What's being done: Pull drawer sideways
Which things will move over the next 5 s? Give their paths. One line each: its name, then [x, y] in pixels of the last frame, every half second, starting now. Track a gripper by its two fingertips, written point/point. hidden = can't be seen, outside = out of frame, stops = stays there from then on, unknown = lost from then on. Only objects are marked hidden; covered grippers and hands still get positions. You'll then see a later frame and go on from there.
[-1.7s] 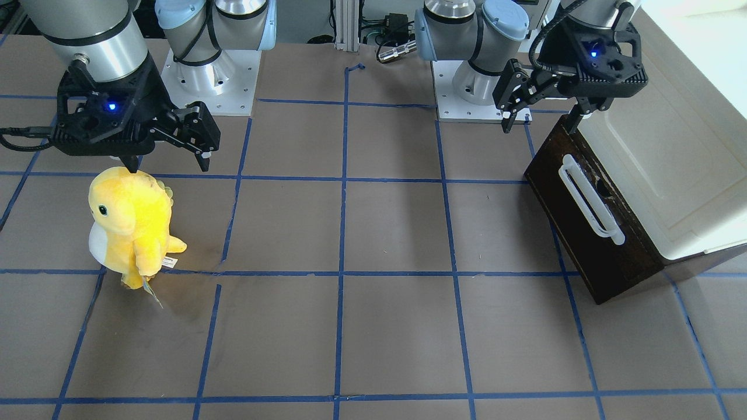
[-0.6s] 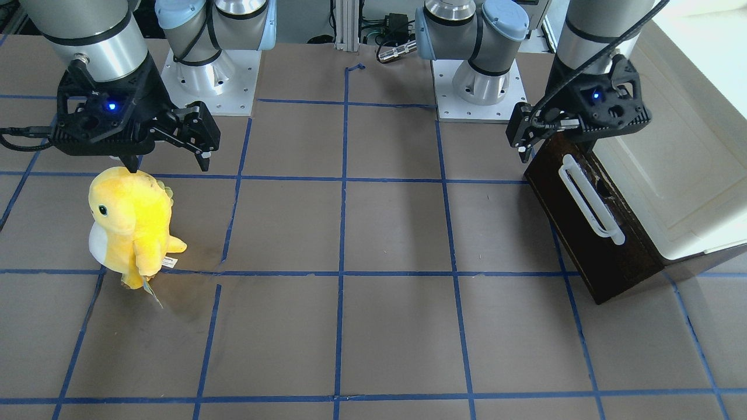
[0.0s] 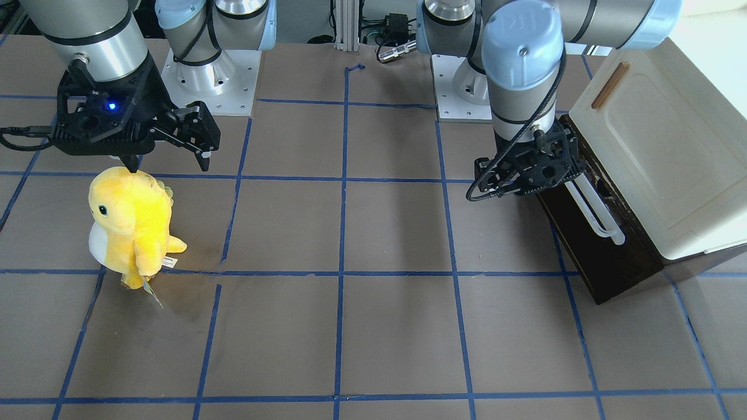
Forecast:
right gripper: [523, 196]/[570, 187] [540, 206]/[580, 185] [557, 216]/[590, 184] [568, 225]/[596, 190] [573, 233]/[596, 202] [578, 237]/[598, 209] [583, 233]/[602, 206] [587, 229]/[606, 202] [591, 225]/[609, 201] [594, 220]/[610, 202] [596, 217]/[609, 203]

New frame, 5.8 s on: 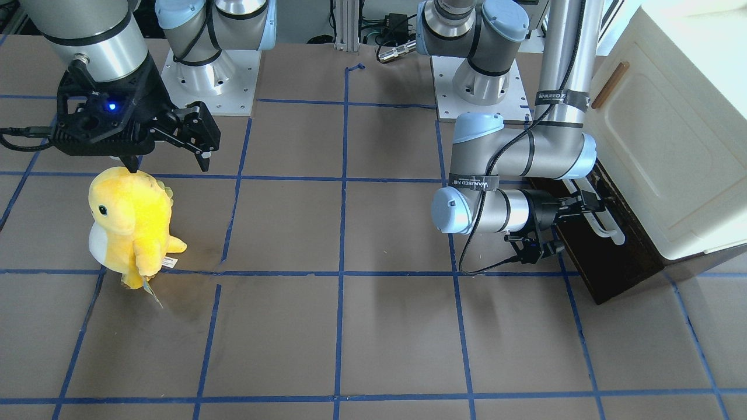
dark wooden drawer with white handle: [644, 195] [644, 195] [644, 195] [644, 195] [644, 195] [643, 196] [642, 196] [639, 197] [635, 198] [627, 200] [620, 201]
right gripper: [598, 213]/[607, 204] [596, 213]/[605, 205] [595, 213]/[602, 207] [595, 213]/[601, 207] [595, 214]/[600, 208] [594, 215]/[599, 209] [593, 216]/[598, 210] [590, 217]/[594, 211] [584, 219]/[589, 213] [575, 221]/[580, 215] [568, 223]/[572, 217]

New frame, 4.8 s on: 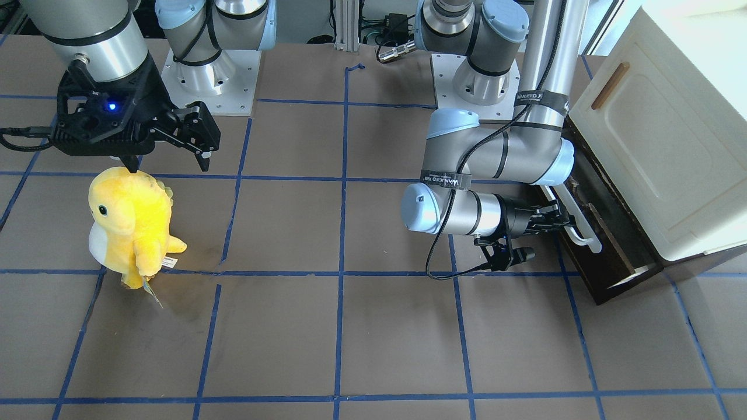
dark wooden drawer with white handle: [622, 201] [617, 202] [611, 203] [607, 205] [602, 206] [598, 207] stops
right gripper: [570, 223]/[574, 217] [564, 224]/[569, 218] [559, 225]/[563, 219] [553, 227]/[558, 221] [548, 228]/[553, 222] [545, 229]/[549, 223] [542, 229]/[546, 223] [540, 230]/[545, 223] [538, 231]/[543, 223] [534, 233]/[540, 222] [511, 221]/[529, 212]

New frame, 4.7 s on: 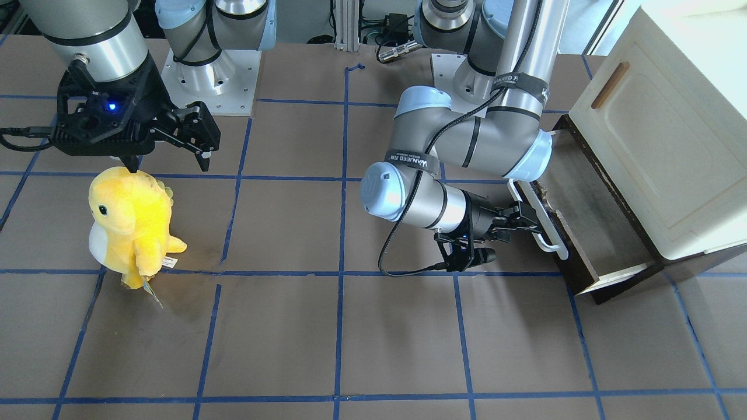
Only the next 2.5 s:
right gripper: [532, 233]/[538, 222] [499, 214]/[524, 207] [466, 195]/[511, 192] [446, 174]/[505, 175] [464, 149]/[522, 152] [469, 135]/[525, 139]

